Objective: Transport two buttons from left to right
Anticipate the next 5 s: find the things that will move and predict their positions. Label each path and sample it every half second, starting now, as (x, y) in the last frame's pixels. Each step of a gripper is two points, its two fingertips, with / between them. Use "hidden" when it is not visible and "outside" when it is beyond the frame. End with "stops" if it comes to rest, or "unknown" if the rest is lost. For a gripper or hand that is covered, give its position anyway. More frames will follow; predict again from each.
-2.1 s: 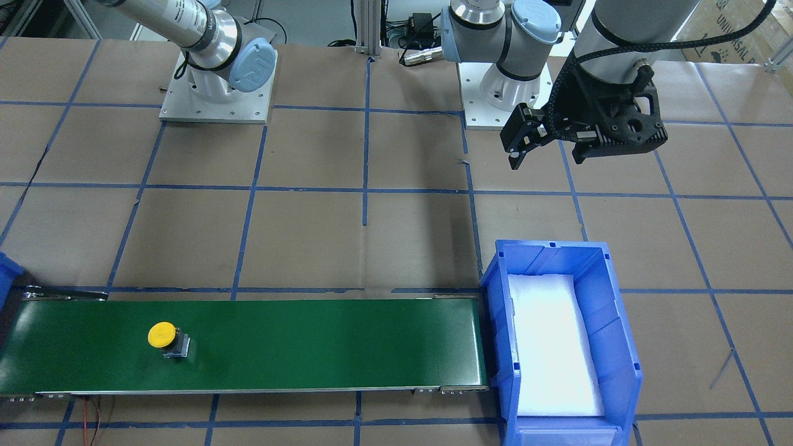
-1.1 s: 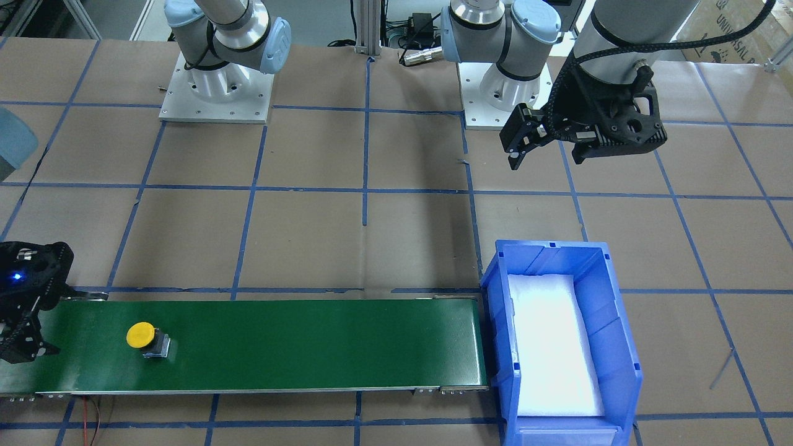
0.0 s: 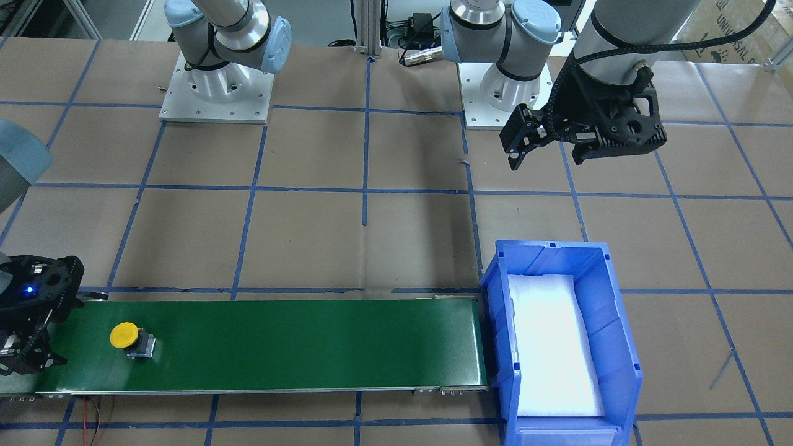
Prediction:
yellow push button: (133, 341) (121, 341) (112, 341) (103, 341) (97, 341) (90, 341) (70, 339) (45, 336) hidden hidden hidden
robot's right gripper: (81, 307)/(64, 359) (90, 309)/(73, 360) (106, 310)/(89, 361) (107, 312)/(90, 363) (107, 316)/(90, 366) (104, 317)/(86, 368) (98, 326)/(86, 361) (57, 330)/(46, 355) outside outside outside

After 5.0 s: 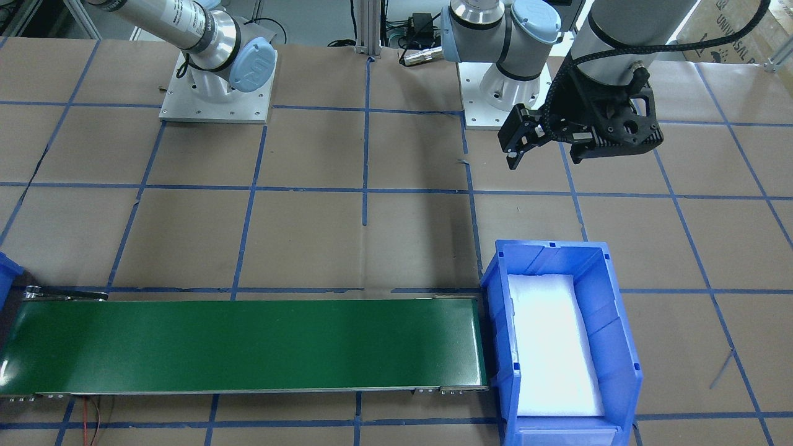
robot's right gripper: outside outside outside outside outside outside (28, 94)/outside (157, 95)/(113, 138) (231, 111)/(168, 137) (229, 128)/(156, 137) (234, 138)/(163, 143)

